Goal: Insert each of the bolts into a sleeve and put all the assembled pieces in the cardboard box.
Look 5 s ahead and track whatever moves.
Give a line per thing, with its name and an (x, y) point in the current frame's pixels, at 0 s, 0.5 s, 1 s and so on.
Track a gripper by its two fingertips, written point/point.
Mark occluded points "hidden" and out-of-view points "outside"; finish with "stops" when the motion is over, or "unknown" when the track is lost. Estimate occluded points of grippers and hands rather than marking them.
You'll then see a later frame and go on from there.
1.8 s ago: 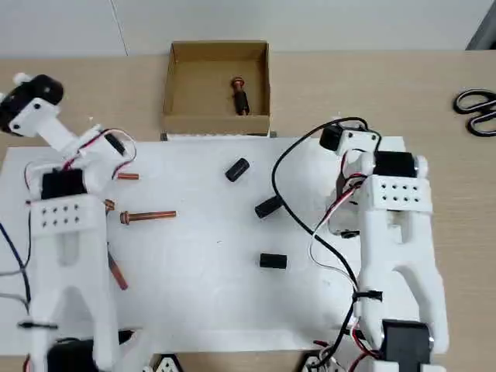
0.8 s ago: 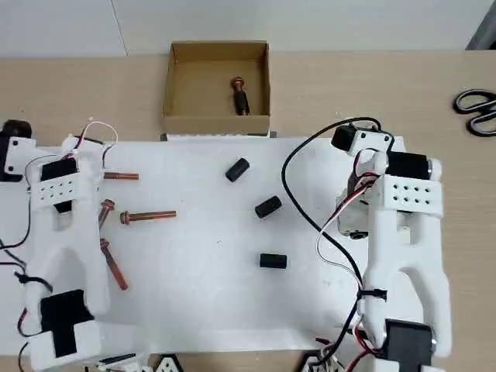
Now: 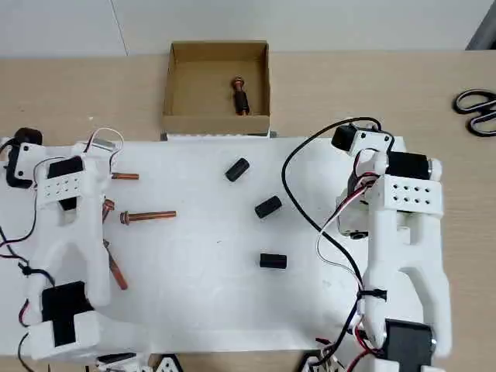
copper bolt: (112, 176) (112, 176) (113, 168) (113, 172) (112, 173) (126, 153) (141, 139) (152, 145) (154, 170) (156, 194) (163, 203)
black sleeve: (358, 232) (358, 232) (358, 232) (358, 232) (358, 232) (352, 232) (348, 231) hidden hidden (255, 227) (236, 235)
left gripper: (91, 184)/(97, 163) (97, 183)/(102, 164) (96, 170)/(99, 161) (97, 174)/(100, 164) (97, 173)/(101, 164) (110, 146)/(118, 138) (127, 126)/(138, 120) (139, 131)/(154, 126) (136, 156)/(153, 149) (134, 181)/(153, 173) (137, 190)/(157, 181)
right gripper: (350, 227)/(366, 229) (350, 227)/(366, 229) (350, 227)/(366, 229) (350, 227)/(366, 229) (350, 227)/(366, 229) (344, 226)/(360, 227) (333, 221)/(349, 220) (311, 216)/(328, 212) (282, 223)/(300, 216) (254, 230)/(272, 221) (225, 240)/(244, 227)

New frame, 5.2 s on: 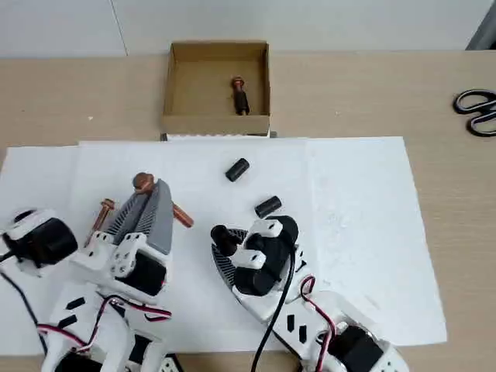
copper bolt: (167, 203) (194, 213) (195, 216) (202, 228) (212, 246) (215, 248) (216, 251) (240, 240) (264, 229) (272, 211) (249, 134)
black sleeve: (224, 239) (222, 240) (218, 246) (216, 249) (217, 250) (215, 248) (217, 251) (241, 240) (264, 230) (272, 212) (251, 137)
left gripper: (140, 189)/(160, 181) (171, 197)/(192, 191) (175, 199)/(196, 193) (183, 212)/(204, 208) (193, 232)/(215, 230) (194, 232)/(236, 238) (180, 226)/(217, 234) (154, 220)/(181, 226) (129, 215)/(145, 218) (124, 221)/(135, 223) (126, 227)/(137, 229)
right gripper: (213, 245)/(232, 230) (211, 246)/(230, 231) (206, 252)/(225, 236) (205, 254)/(222, 238) (206, 255)/(222, 238) (206, 255)/(222, 238) (206, 254)/(222, 236) (228, 242)/(246, 228) (250, 229)/(269, 219) (258, 212)/(278, 204) (241, 143)/(259, 135)

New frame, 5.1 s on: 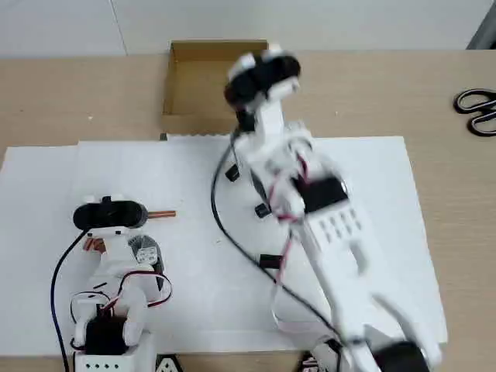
copper bolt: (243, 115) (232, 54) (223, 65) hidden hidden (232, 98) hidden hidden (232, 98) hidden hidden
black sleeve: (246, 119) (232, 57) (224, 68) hidden hidden (233, 102) hidden hidden (233, 102) hidden hidden
right gripper: (236, 126)/(254, 119) (225, 66)/(241, 60) (217, 76)/(233, 70) (216, 80)/(234, 74) (219, 95)/(239, 91) (221, 109)/(243, 108) (217, 111)/(239, 112) (220, 131)/(242, 134) (224, 153)/(245, 159) (224, 157)/(245, 166) (228, 160)/(246, 170)

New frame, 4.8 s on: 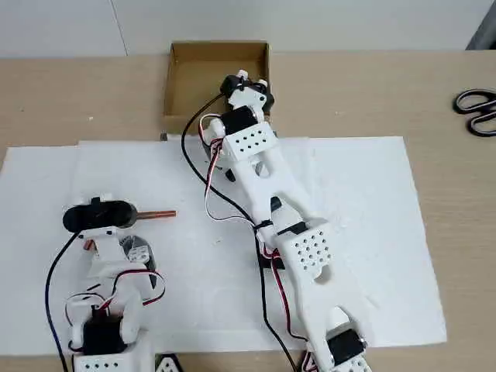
black sleeve: (236, 170) (240, 170) (236, 169) (244, 160) (253, 161) (293, 156) (339, 206) (345, 237) (343, 244) stops
left gripper: (118, 229)/(129, 229) (118, 229)/(129, 229) (118, 229)/(129, 229) (97, 220)/(109, 219) (70, 215)/(81, 210) (64, 209)/(78, 208) (60, 216)/(80, 221) (67, 217)/(89, 226) (80, 209)/(102, 217) (90, 205)/(111, 213) (93, 206)/(113, 213)
right gripper: (225, 159)/(245, 170) (234, 162)/(249, 169) (230, 161)/(245, 168) (237, 153)/(252, 158) (246, 155)/(260, 159) (285, 150)/(301, 153) (330, 202)/(347, 201) (336, 233)/(353, 230) (334, 241)/(351, 237) stops

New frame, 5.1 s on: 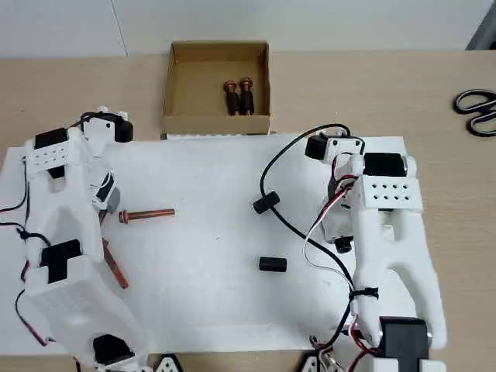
copper bolt: (98, 225) (98, 224) (98, 223) (98, 223) (98, 223) (100, 212) (104, 185) (100, 173) (97, 189) (103, 228) (119, 226)
black sleeve: (343, 242) (339, 240) (336, 239) (335, 239) (335, 239) (335, 238) (335, 237) (329, 230) hidden (323, 236) (281, 250)
left gripper: (93, 206)/(113, 213) (92, 201)/(111, 208) (91, 199)/(110, 206) (93, 203)/(109, 209) (96, 207)/(109, 213) (100, 199)/(111, 204) (105, 171)/(117, 176) (96, 156)/(109, 159) (81, 174)/(99, 172) (79, 215)/(99, 208) (91, 216)/(112, 206)
right gripper: (333, 239)/(350, 235) (330, 237)/(347, 233) (326, 236)/(343, 232) (325, 236)/(343, 232) (325, 236)/(343, 232) (326, 235)/(343, 231) (326, 234)/(343, 230) (319, 225)/(337, 223) (327, 219)/(345, 215) (312, 239)/(332, 232) (269, 253)/(289, 241)

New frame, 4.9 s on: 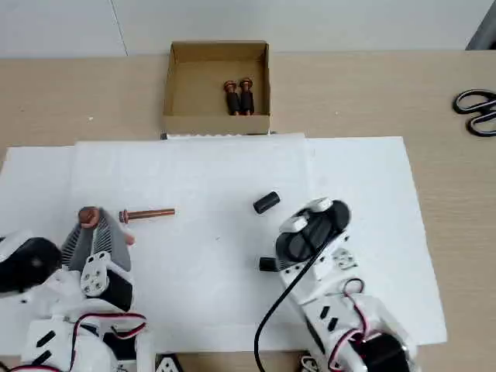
copper bolt: (109, 229) (159, 213) (183, 215) (192, 224) (197, 232) (210, 244) (225, 254) (229, 258) (245, 246) hidden hidden
black sleeve: (291, 250) (240, 251) (223, 252) (220, 253) (219, 253) (221, 255) (227, 256) (229, 258) (243, 244) hidden hidden
left gripper: (81, 219)/(102, 209) (130, 204)/(152, 193) (156, 204)/(179, 194) (167, 211)/(190, 202) (176, 219)/(198, 214) (188, 231)/(211, 228) (199, 230)/(231, 235) (197, 227)/(235, 237) (155, 216)/(172, 217) (130, 218)/(141, 217) (111, 223)/(122, 224)
right gripper: (280, 252)/(299, 241) (228, 255)/(246, 239) (210, 256)/(229, 238) (208, 256)/(227, 239) (207, 256)/(225, 239) (210, 257)/(224, 238) (216, 259)/(230, 238) (218, 261)/(234, 240) (228, 248)/(245, 228) (254, 235)/(271, 220) (282, 223)/(301, 213)

